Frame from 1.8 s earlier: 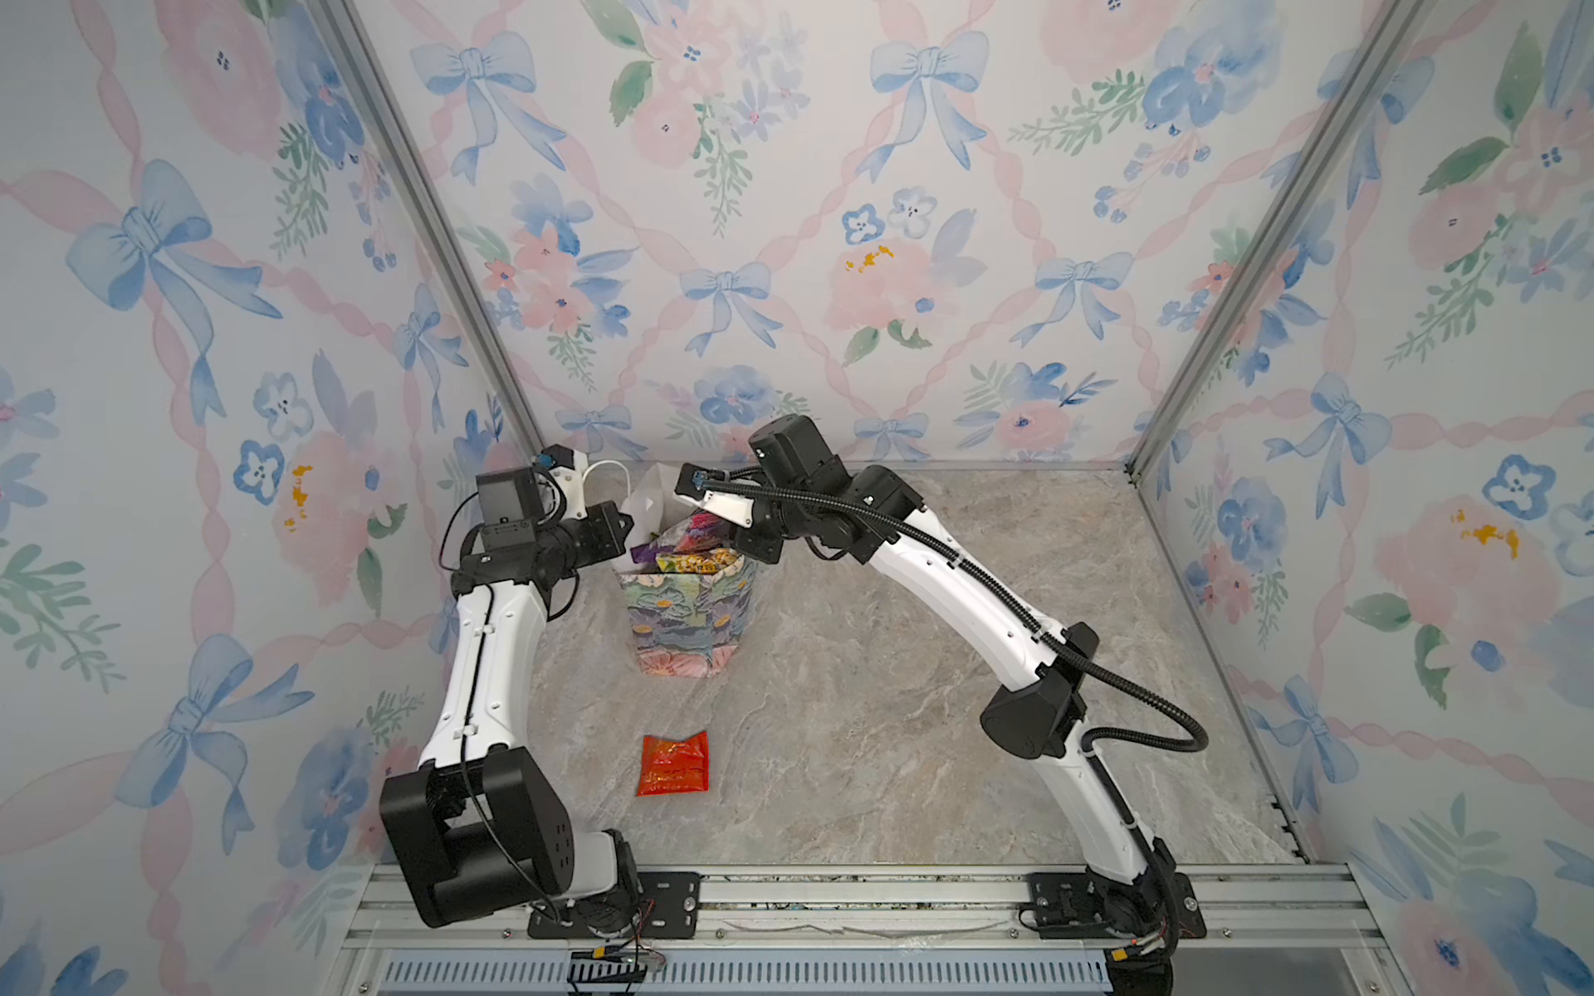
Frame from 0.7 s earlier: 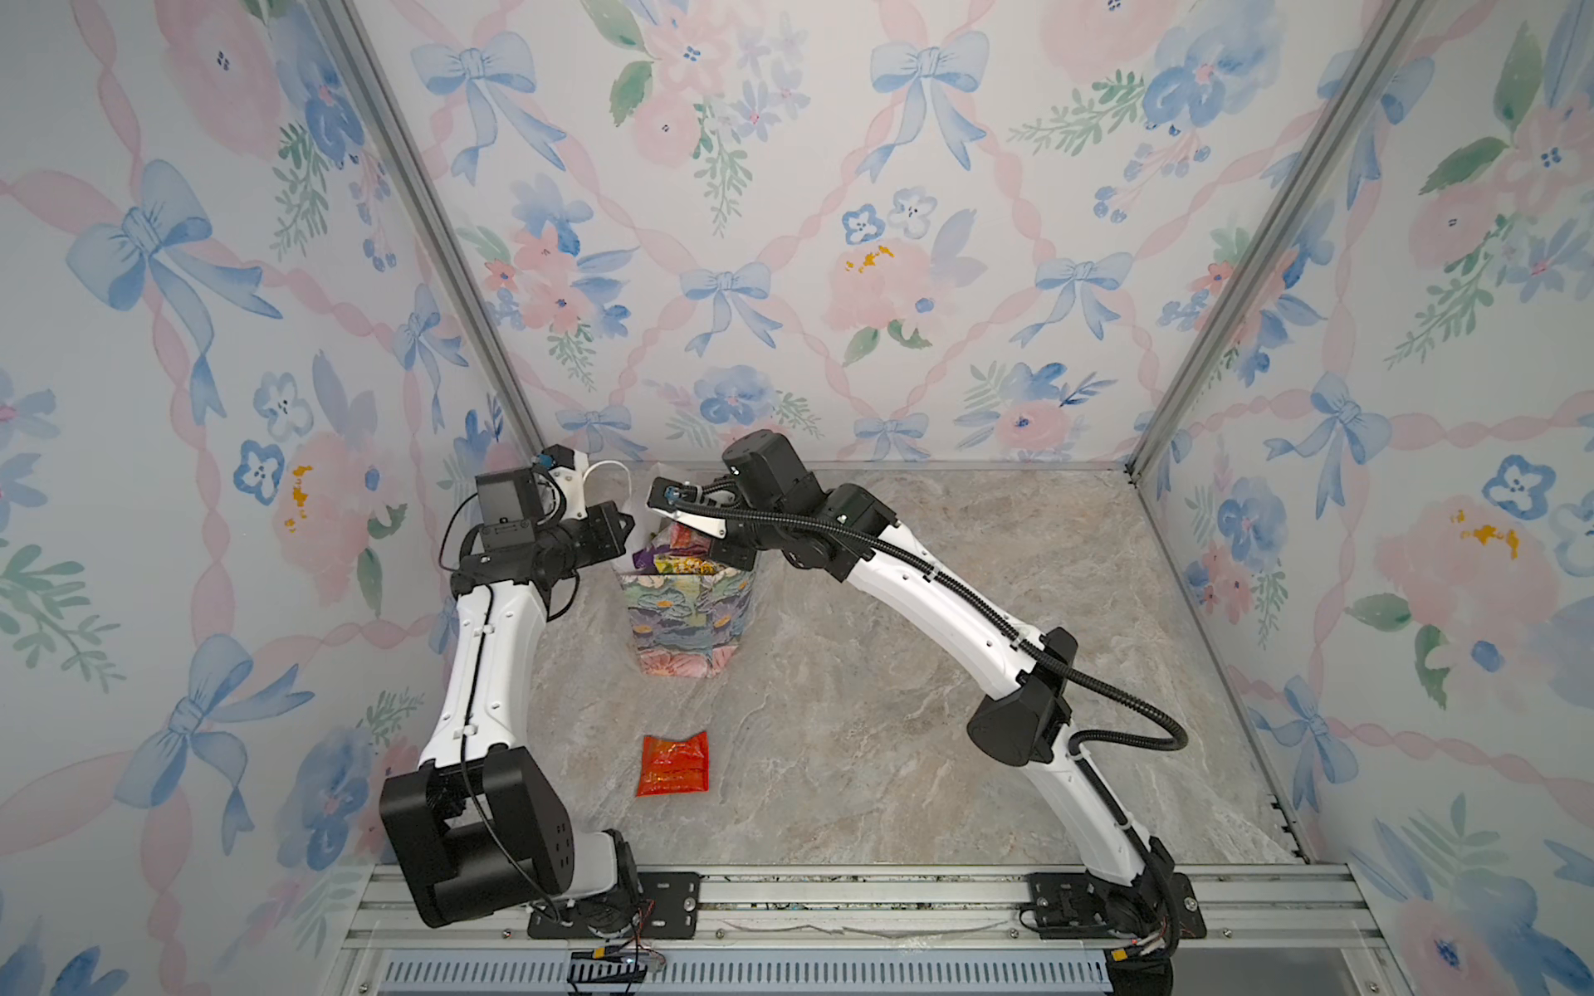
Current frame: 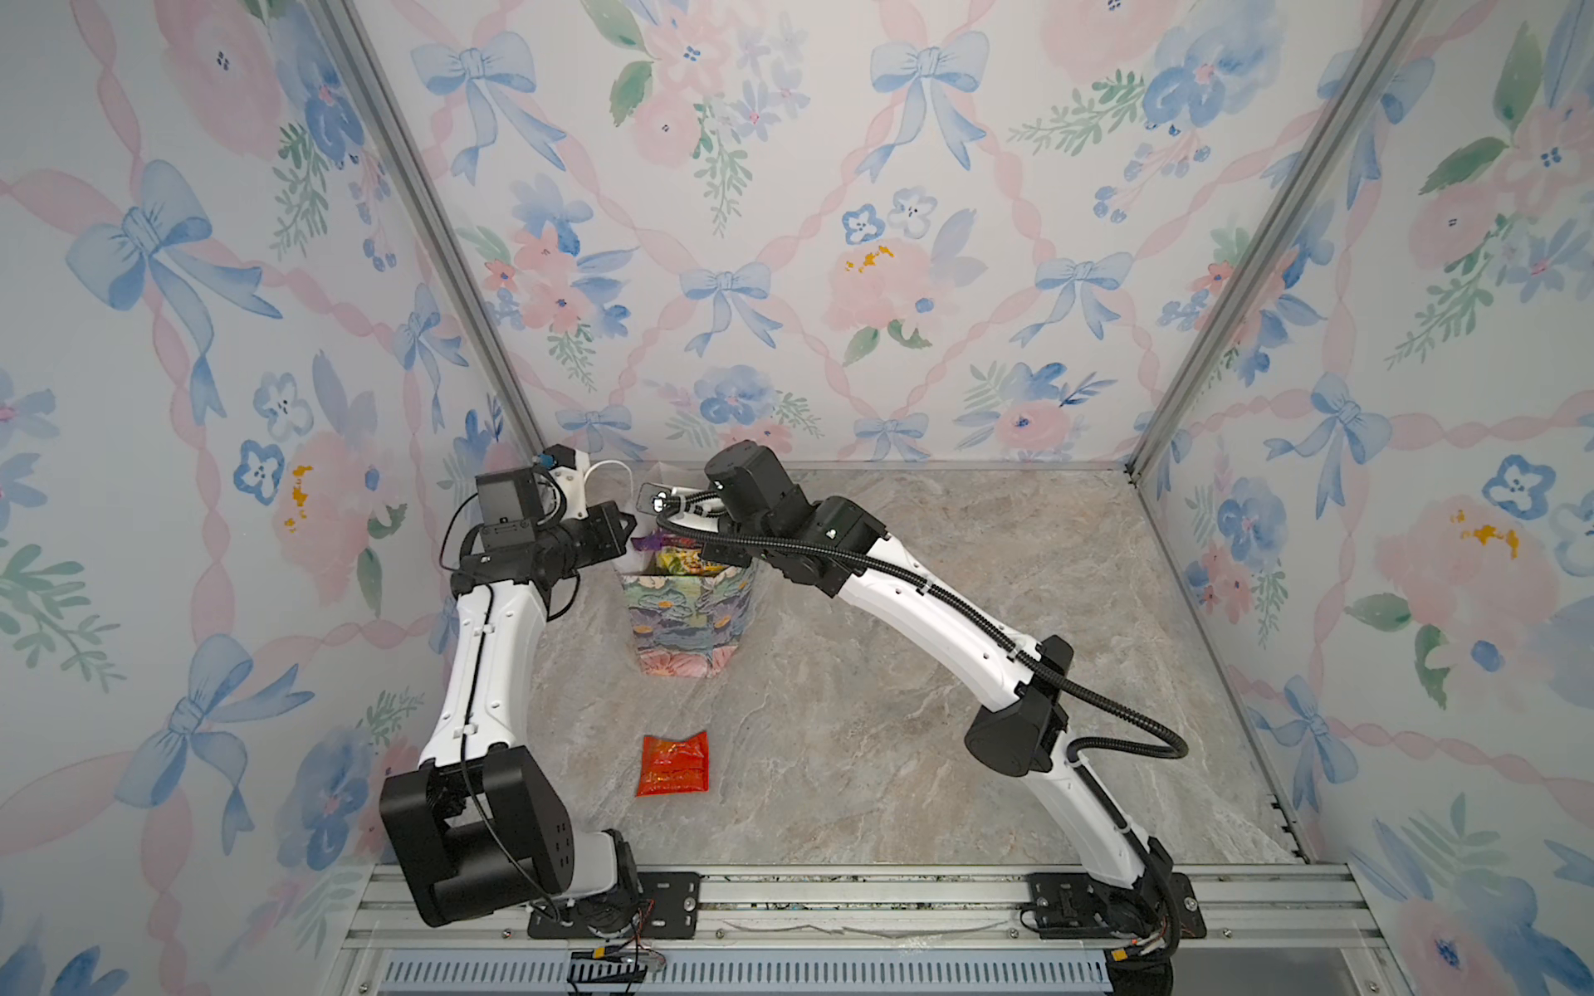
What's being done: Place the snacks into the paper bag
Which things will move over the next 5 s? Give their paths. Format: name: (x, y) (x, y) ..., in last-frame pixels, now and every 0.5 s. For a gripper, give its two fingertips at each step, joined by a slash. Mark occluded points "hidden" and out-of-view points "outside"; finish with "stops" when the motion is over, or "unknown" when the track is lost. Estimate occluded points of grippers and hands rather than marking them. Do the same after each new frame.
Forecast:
patterned paper bag: (687, 575) (687, 575) (687, 575) (687, 575) (687, 575) (687, 575) (687, 575) (697, 576) (721, 578) (745, 579) (758, 580)
pink and purple snack packet: (680, 538) (685, 528) hidden (712, 535) (712, 535) (712, 537) (711, 539) (718, 542) (739, 546) (760, 550) (769, 553)
yellow snack packet: (682, 560) (692, 558) hidden (697, 563) (697, 563) (697, 563) (697, 563) (706, 564) (728, 567) (749, 571) (762, 573)
robot's left gripper: (633, 516)/(633, 516) (634, 516)/(634, 516) (634, 516)/(634, 516) (634, 516)/(634, 516) (634, 516)/(634, 516) (634, 516)/(634, 516) (634, 516)/(634, 516) (635, 516)/(635, 516) (656, 513)/(656, 513) (690, 509)/(690, 509) (695, 513)/(695, 513)
robot's right gripper: (699, 507)/(700, 505) (708, 482)/(708, 481) (675, 546)/(680, 519) (697, 475)/(741, 424) (827, 506)/(860, 495) (778, 511)/(806, 505) (733, 514)/(762, 505) (746, 514)/(762, 508) (753, 514)/(755, 514) (794, 499)/(795, 498) (825, 498)/(860, 488)

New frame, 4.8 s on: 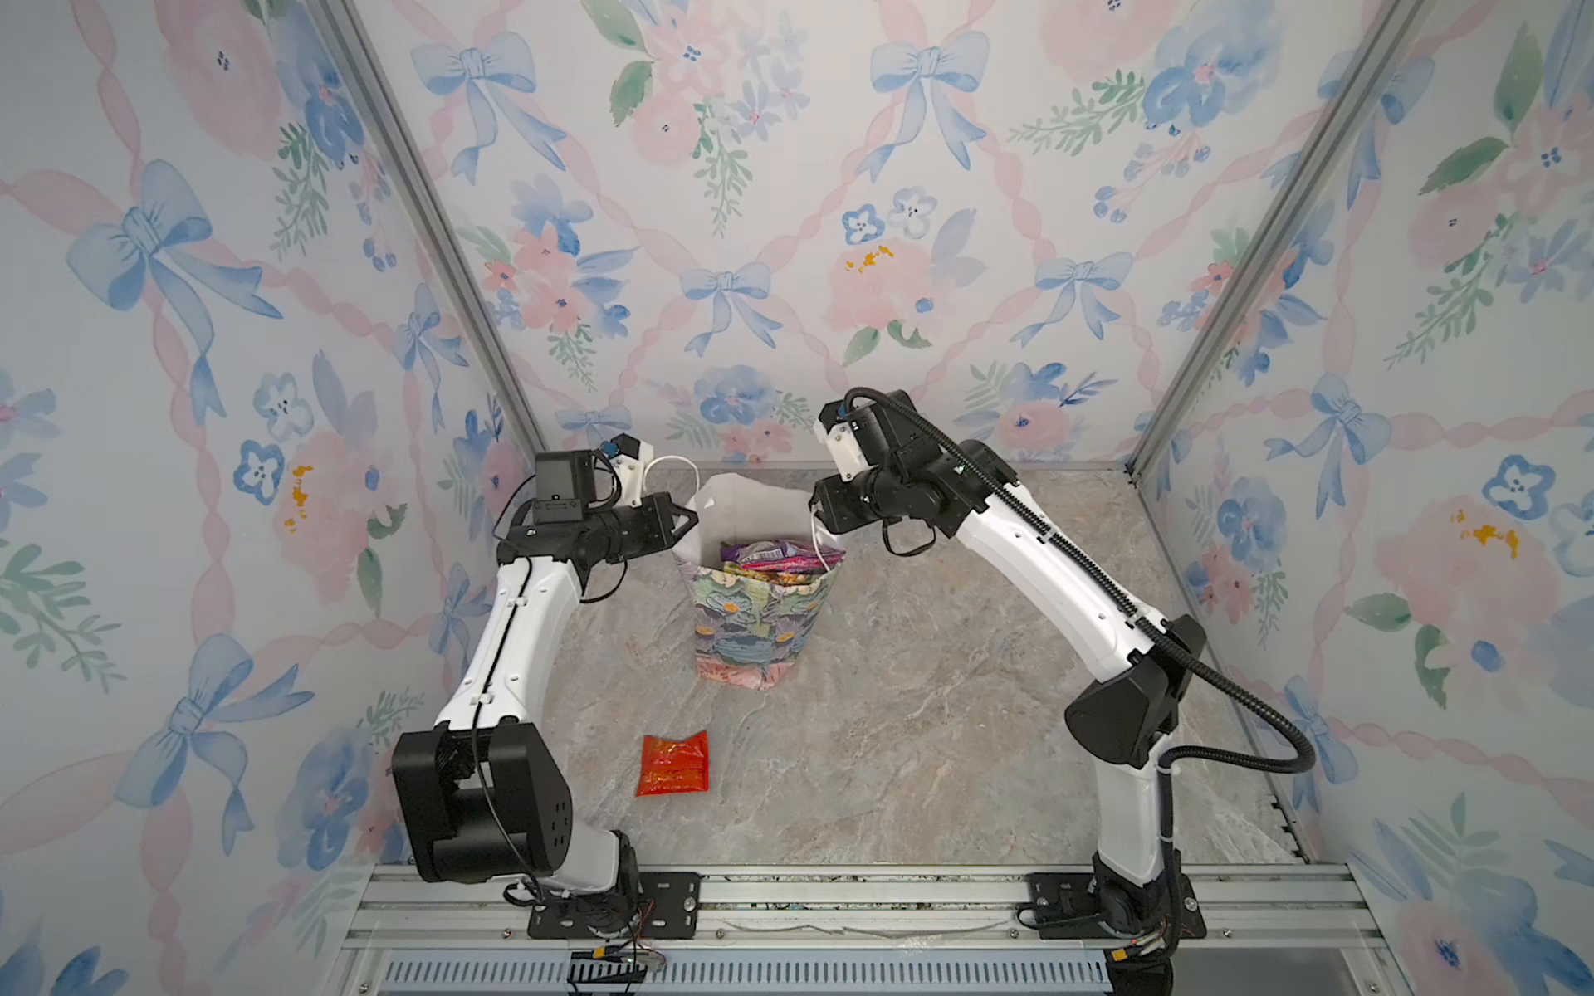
robot's right gripper: (813, 506)/(838, 497) (850, 476)/(889, 459) (759, 555)/(786, 516) (780, 572)/(802, 531) (785, 547)/(788, 541) (780, 503)/(781, 501) (753, 538)/(763, 519) (731, 533)/(778, 478) (767, 676)/(806, 633) (723, 766)/(750, 733) (691, 768)/(720, 734)

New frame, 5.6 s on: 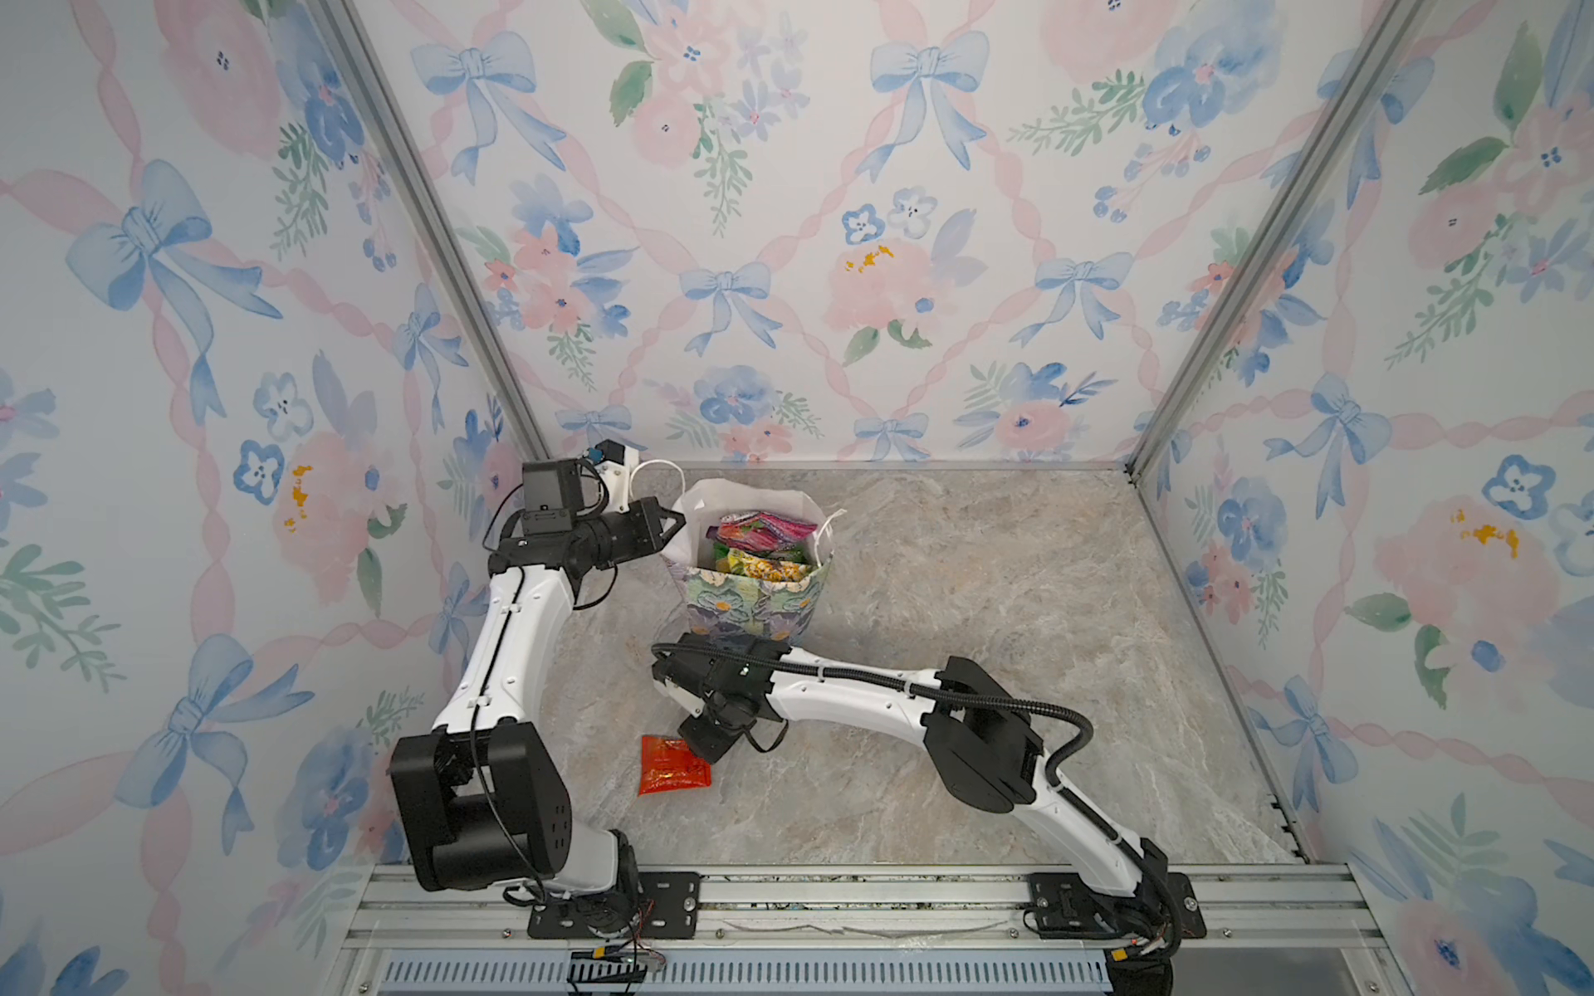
red snack packet: (675, 762) (711, 753) (780, 731) (873, 651) (907, 494) (829, 430) (745, 512) (732, 539) (731, 548) stops
robot's left gripper: (681, 516)/(681, 516) (681, 516)/(681, 516) (681, 516)/(681, 516) (681, 516)/(681, 516) (681, 516)/(681, 516) (681, 516)/(681, 516) (681, 516)/(681, 516) (681, 516)/(681, 516) (679, 517)/(683, 515) (660, 526)/(702, 515) (666, 529)/(714, 530)
robot's right gripper: (693, 752)/(711, 733) (735, 749)/(736, 748) (801, 720)/(802, 719) (901, 648)/(902, 647) (941, 500)/(943, 499) (837, 416)/(838, 416) (765, 503)/(766, 502) (757, 544)/(768, 530) (740, 520)/(783, 479) (820, 493)/(883, 453) (941, 492)/(1009, 469)

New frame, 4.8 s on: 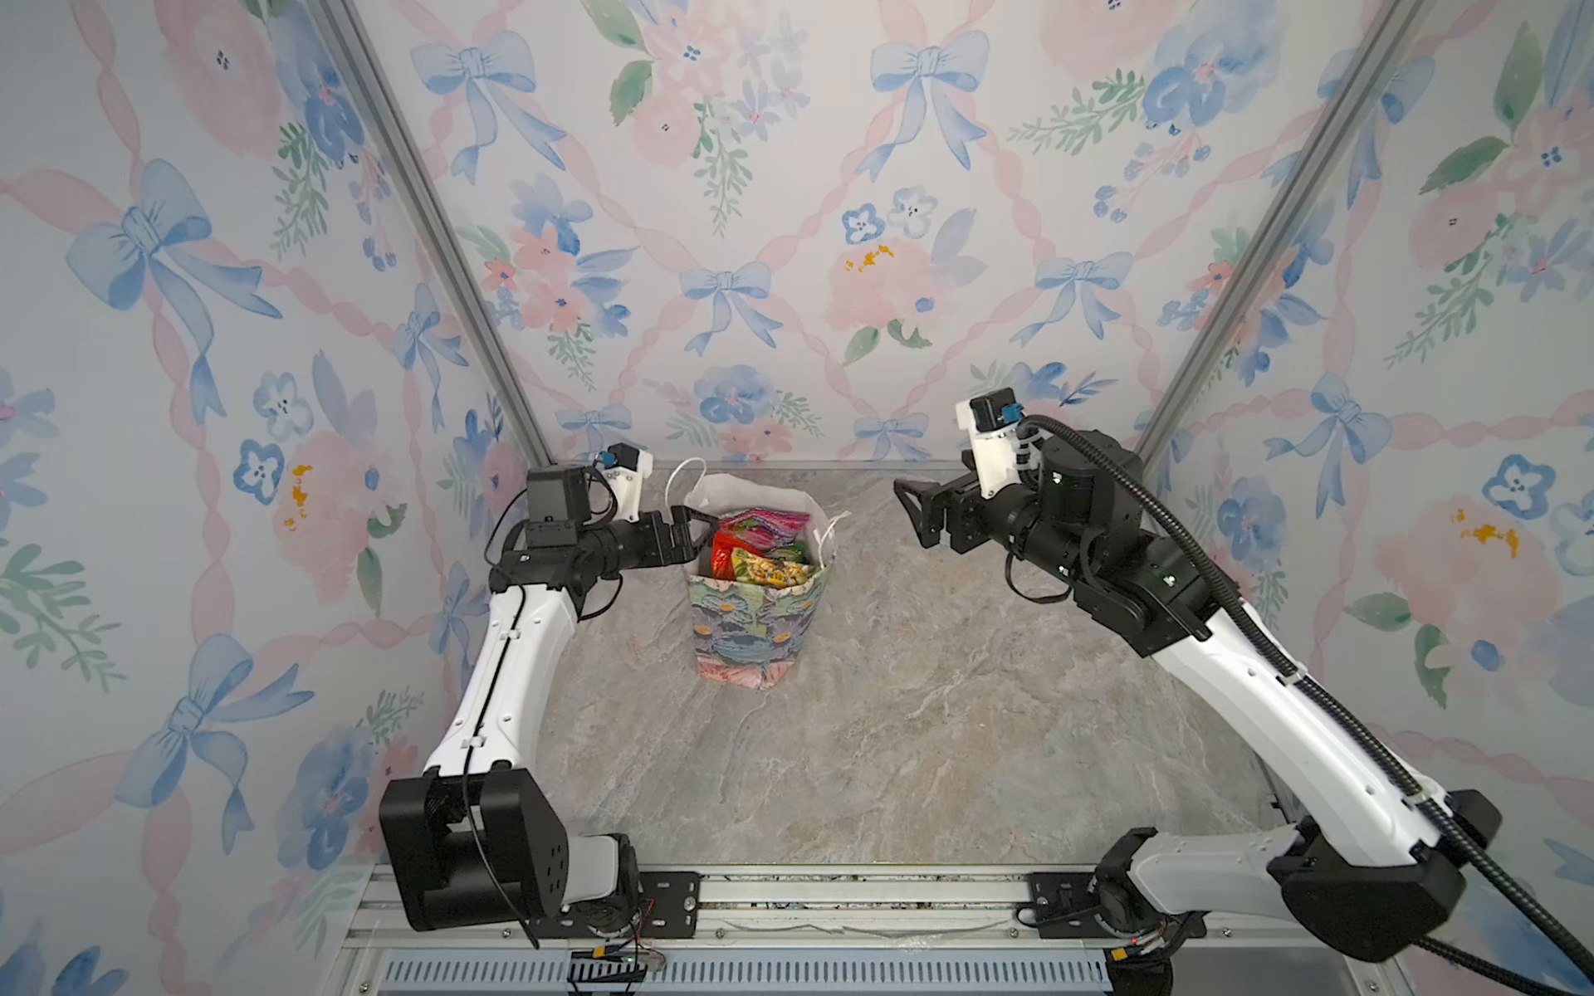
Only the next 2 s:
robot's left gripper: (670, 526)/(715, 521) (621, 547)/(686, 561) (579, 598)/(641, 585) (576, 625)/(638, 611) (599, 611)/(659, 606)
robot's right gripper: (899, 484)/(964, 455) (988, 545)/(1058, 531) (1037, 601)/(1105, 605) stops

